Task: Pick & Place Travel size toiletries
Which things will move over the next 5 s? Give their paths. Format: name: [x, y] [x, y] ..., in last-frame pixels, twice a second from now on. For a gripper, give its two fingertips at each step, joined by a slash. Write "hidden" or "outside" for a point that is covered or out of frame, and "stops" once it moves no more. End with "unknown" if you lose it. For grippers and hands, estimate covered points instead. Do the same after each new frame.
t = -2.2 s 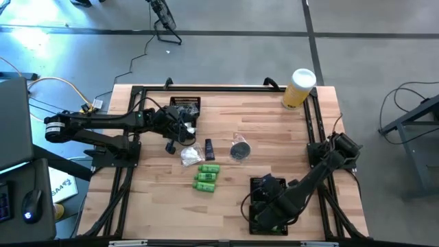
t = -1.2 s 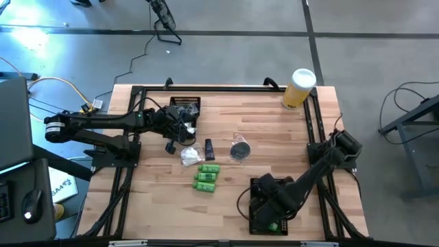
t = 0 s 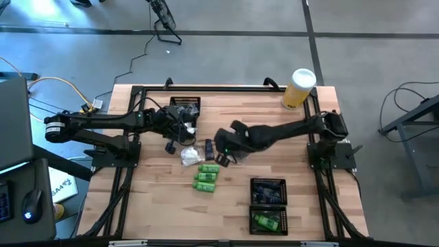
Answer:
robot's left gripper: [193, 137]/[193, 137] [194, 134]/[194, 134] [198, 135]/[198, 135] [188, 135]/[188, 135] [183, 134]/[183, 134] stops
robot's right gripper: [220, 144]/[221, 142] [211, 126]/[212, 124] [211, 123]/[212, 121] [204, 118]/[206, 117] [203, 127]/[203, 127] [204, 131]/[204, 131] [205, 138]/[206, 138] [208, 136]/[208, 136] [208, 138]/[214, 134] [204, 142]/[212, 137] [204, 145]/[211, 140]

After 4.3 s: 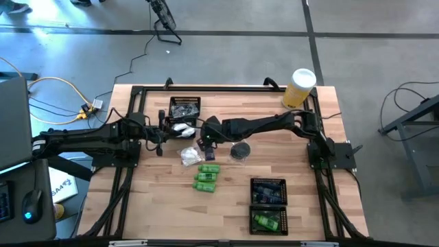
dark blue tube: [209, 150] [211, 150] [212, 150] [213, 150] [213, 150] hidden hidden hidden hidden hidden [271, 188]
robot's right gripper: [204, 139]/[213, 134] [203, 144]/[211, 139] [204, 144]/[210, 140] [204, 143]/[209, 140] [204, 140]/[208, 137] [217, 135]/[220, 131] [236, 145]/[239, 140] [247, 165]/[251, 160] [254, 178]/[257, 173] [254, 178]/[257, 174] [243, 170]/[246, 166]

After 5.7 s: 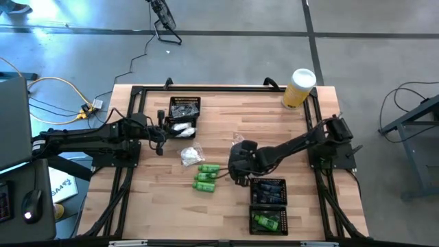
black round item in clear bag: [240, 149] [240, 149] [240, 149] [240, 149] [240, 148] [240, 146] [239, 147] [237, 145] [233, 142] [229, 138] [224, 134]
robot's right gripper: [237, 164]/[238, 160] [236, 159]/[238, 154] [236, 165]/[239, 156] [237, 165]/[240, 158] [238, 159]/[240, 154] [238, 158]/[238, 157] [238, 158]/[238, 158] [237, 151]/[237, 151] [235, 140]/[235, 140] [229, 130]/[229, 130] [224, 127]/[224, 127]

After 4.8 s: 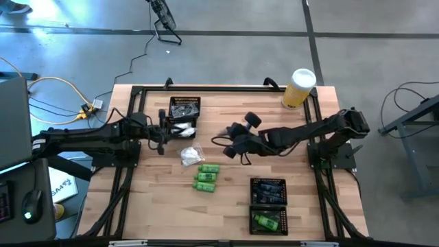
black round item in clear bag: [226, 135] [221, 133] [219, 132] [219, 132] [219, 132] [218, 133] [217, 133] [217, 133] [216, 133] [213, 130] [204, 122]
robot's left gripper: [182, 129]/[182, 134] [190, 129]/[189, 138] [199, 130]/[198, 139] [206, 129]/[205, 139] [213, 133]/[211, 142] [216, 129]/[215, 139] [216, 130]/[215, 137] [216, 133]/[216, 135] [216, 133]/[216, 135] [215, 134]/[215, 135] [213, 122]/[213, 123]
robot's right gripper: [228, 127]/[228, 127] [220, 125]/[220, 125] [220, 125]/[220, 125] [220, 125]/[220, 125] [220, 125]/[220, 125] [218, 127]/[218, 127] [217, 129]/[218, 129] [218, 129]/[218, 129] [218, 129]/[218, 129] [216, 133]/[218, 129] [221, 135]/[226, 127]

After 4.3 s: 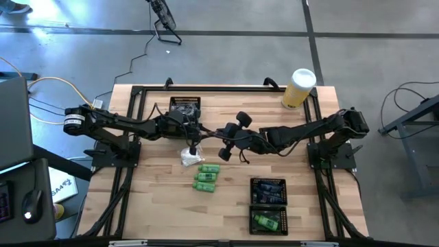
black round item in clear bag: [216, 133] [207, 125] [199, 117] [190, 109] [188, 110] stops
robot's left gripper: [215, 134]/[215, 135] [215, 130]/[215, 132] [200, 108]/[200, 110] [186, 103]/[186, 104] [184, 100]/[185, 105] [182, 96]/[183, 102] [193, 114]/[193, 121] [196, 125]/[195, 133] [194, 140]/[192, 148] [196, 152]/[192, 158] [199, 153]/[196, 160]
robot's right gripper: [217, 131]/[217, 130] [219, 133]/[224, 125] [223, 135]/[227, 128] [224, 129]/[227, 123] [224, 129]/[227, 124] [224, 130]/[228, 124] [224, 130]/[228, 124] [223, 134]/[226, 128] [219, 144]/[222, 138] [213, 156]/[215, 150] [212, 156]/[214, 150]

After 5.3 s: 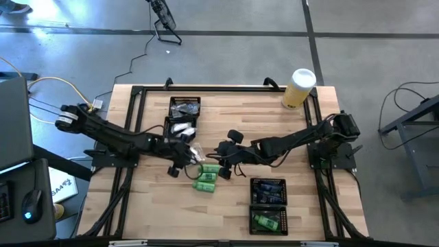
white item in clear bag: [191, 155] [191, 155] [191, 155] [191, 155] [191, 155] [191, 155] [191, 155] [193, 154] [195, 154] [197, 155] [195, 140]
robot's left gripper: [195, 155]/[192, 162] [184, 157]/[182, 164] [180, 156]/[177, 162] [175, 155]/[174, 162] [181, 159]/[178, 164] [185, 161]/[181, 166] [187, 162]/[182, 165] [189, 157]/[185, 161] [188, 159]/[188, 159] [193, 160]/[193, 160] [191, 147]/[191, 147]

